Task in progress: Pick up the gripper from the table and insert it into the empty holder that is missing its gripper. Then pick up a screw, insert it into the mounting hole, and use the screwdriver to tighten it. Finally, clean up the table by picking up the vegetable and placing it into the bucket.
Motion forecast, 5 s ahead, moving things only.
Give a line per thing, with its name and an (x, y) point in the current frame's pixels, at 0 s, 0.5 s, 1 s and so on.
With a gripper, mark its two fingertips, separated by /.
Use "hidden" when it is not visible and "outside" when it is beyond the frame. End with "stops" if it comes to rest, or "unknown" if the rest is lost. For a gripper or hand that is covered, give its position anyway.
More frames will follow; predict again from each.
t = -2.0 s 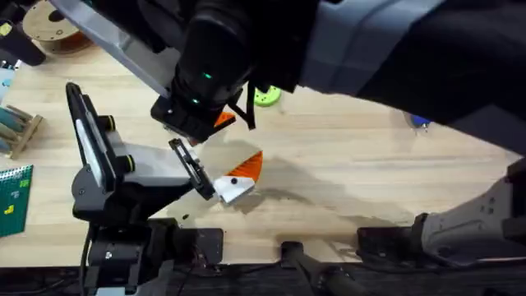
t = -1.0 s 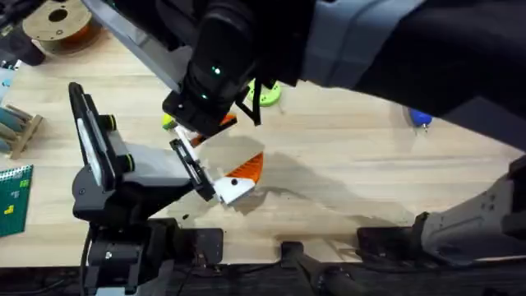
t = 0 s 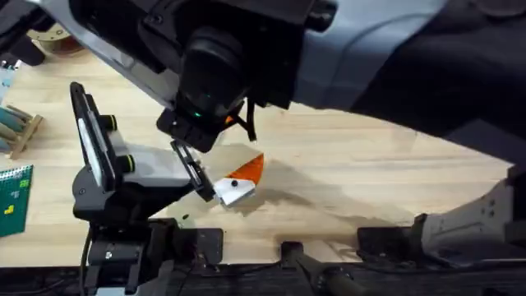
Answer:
small black screw: hidden hidden hidden hidden (198, 125) (198, 125) (205, 136) (210, 144) stops
left gripper: (238, 119)/(264, 153) (238, 119)/(264, 153) (238, 119)/(264, 153) (238, 119)/(264, 153) (238, 119)/(264, 153) (238, 119)/(264, 153) (244, 128)/(256, 143) (249, 134)/(251, 136) stops
right gripper: (196, 124)/(201, 126) (193, 123)/(205, 128) (190, 121)/(209, 131) (179, 109)/(217, 126) (208, 69)/(254, 84) (268, 25)/(318, 36) (302, 14)/(357, 19) (348, 37)/(407, 40) (409, 69)/(470, 73) (403, 67)/(455, 71) (391, 72)/(438, 74)

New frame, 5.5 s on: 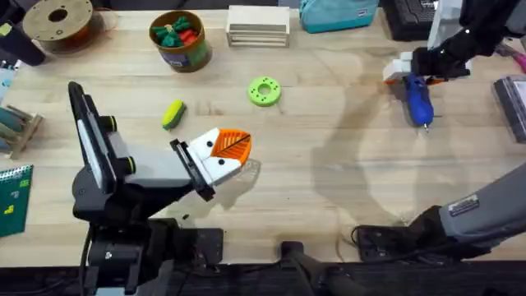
blue electric screwdriver: (417, 93) (417, 93) (417, 93) (417, 93) (424, 82) (431, 71) (427, 63) (406, 60) (385, 56) (337, 47) (264, 40)
right gripper: (385, 82)/(427, 83) (385, 82)/(427, 83) (385, 82)/(427, 84) (385, 82)/(427, 84) (400, 68)/(434, 73) (415, 54)/(441, 62) (415, 44)/(436, 52) (396, 40)/(411, 41) (376, 35)/(387, 30) (326, 29)/(333, 17) (246, 28)/(253, 8)

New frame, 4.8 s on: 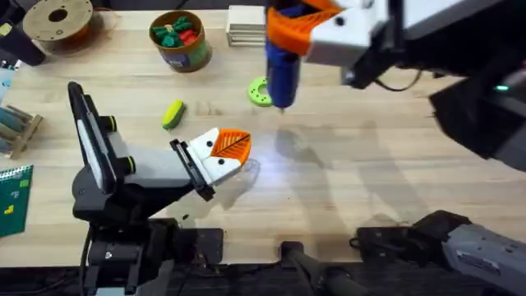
blue electric screwdriver: (284, 37) (234, 44) (196, 57) (184, 59) (173, 62) (171, 63) (172, 64) (171, 64) (168, 60) (170, 63) (170, 64)
right gripper: (268, 25)/(274, 7) (213, 32)/(222, 8) (173, 49)/(185, 18) (160, 51)/(172, 22) (146, 54)/(159, 26) (144, 55)/(156, 27) (146, 59)/(158, 31) (147, 61)/(158, 35) (142, 52)/(155, 24) (144, 58)/(156, 30) (145, 60)/(157, 34)

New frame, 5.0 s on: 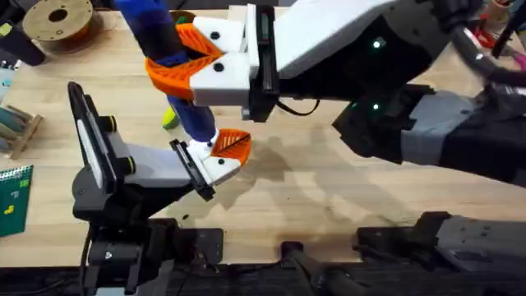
blue electric screwdriver: (170, 64) (164, 43) (161, 49) (159, 55) (160, 59) stops
right gripper: (145, 60)/(157, 34) (132, 36)/(147, 2) (127, 41)/(141, 8) (125, 47)/(139, 16) (129, 53)/(142, 24) (132, 59)/(144, 30) (133, 61)/(144, 33) (133, 60)/(144, 32) (133, 59)/(145, 32) (132, 57)/(144, 29) (134, 54)/(146, 27)

